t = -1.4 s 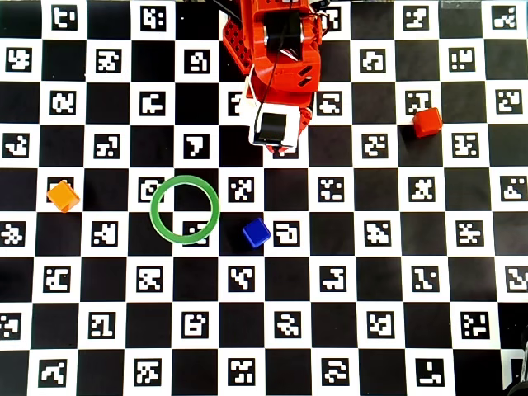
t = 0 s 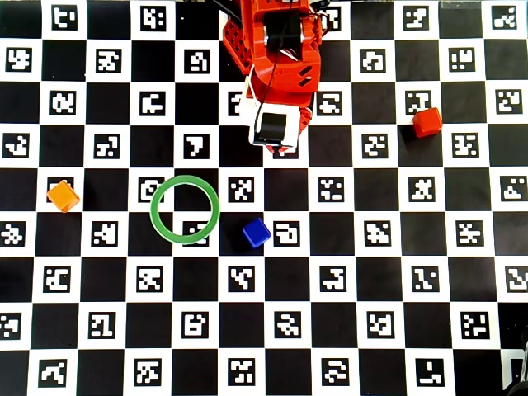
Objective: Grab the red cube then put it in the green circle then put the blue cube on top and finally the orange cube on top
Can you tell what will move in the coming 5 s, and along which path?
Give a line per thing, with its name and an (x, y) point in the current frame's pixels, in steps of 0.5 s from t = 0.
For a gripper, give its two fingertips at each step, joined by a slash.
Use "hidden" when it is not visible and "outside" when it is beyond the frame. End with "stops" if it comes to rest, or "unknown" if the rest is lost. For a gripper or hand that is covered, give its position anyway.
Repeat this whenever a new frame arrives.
red robot gripper: (272, 151)/(280, 152) (272, 151)/(280, 152) (272, 151)/(280, 152) (271, 151)/(281, 152) (271, 150)/(280, 151) (273, 145)/(282, 148) (290, 138)/(301, 144) (350, 122)/(373, 149) (393, 113)/(413, 159) (420, 105)/(445, 149) (434, 108)/(457, 157)

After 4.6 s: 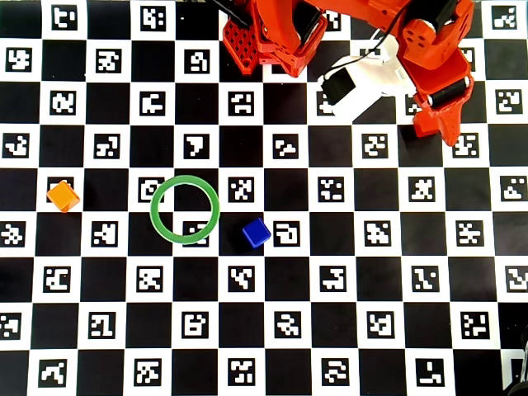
red cube: (427, 122) (427, 122) (427, 122) (427, 122) (427, 122) (427, 122) (427, 122) (428, 124) (396, 146) (364, 168) (294, 188)
red robot gripper: (425, 104)/(451, 146) (436, 109)/(459, 159) (428, 105)/(446, 153) (426, 105)/(445, 154) (429, 108)/(449, 156) (426, 109)/(446, 156) (424, 110)/(442, 153) (424, 111)/(436, 138) (393, 134)/(405, 161) (361, 157)/(375, 185) (296, 176)/(301, 206)

